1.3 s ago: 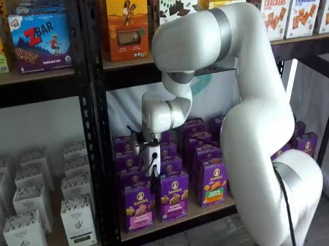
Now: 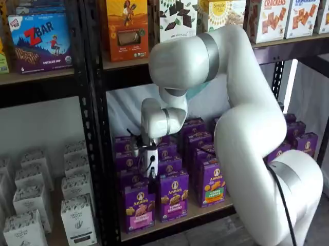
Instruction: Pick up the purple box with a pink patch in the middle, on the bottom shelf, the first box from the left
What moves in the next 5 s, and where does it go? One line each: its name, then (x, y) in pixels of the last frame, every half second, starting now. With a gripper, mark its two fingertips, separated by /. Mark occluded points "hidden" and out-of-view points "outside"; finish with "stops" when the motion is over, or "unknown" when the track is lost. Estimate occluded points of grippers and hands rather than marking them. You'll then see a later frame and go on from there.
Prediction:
purple box with pink patch: (139, 208) (139, 208) (139, 208) (139, 208) (139, 208) (140, 208) (140, 208) (139, 209) (140, 211) (141, 212) (144, 214)
robot gripper: (153, 193)/(148, 183) (151, 199)/(146, 189) (150, 203)/(145, 192) (149, 206)/(144, 195) (148, 207)/(143, 197) (148, 206)/(144, 197) (147, 205)/(144, 198) (147, 204)/(144, 199) (147, 205)/(144, 200) (147, 206)/(145, 201) (151, 208)/(149, 202)

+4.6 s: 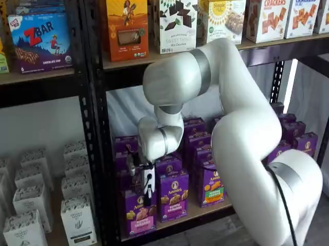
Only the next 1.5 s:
purple box with pink patch: (141, 212) (145, 215) (150, 216) (155, 215)
robot gripper: (148, 206)/(145, 201) (152, 208)/(150, 203) (158, 208)/(155, 203) (162, 207)/(159, 202)

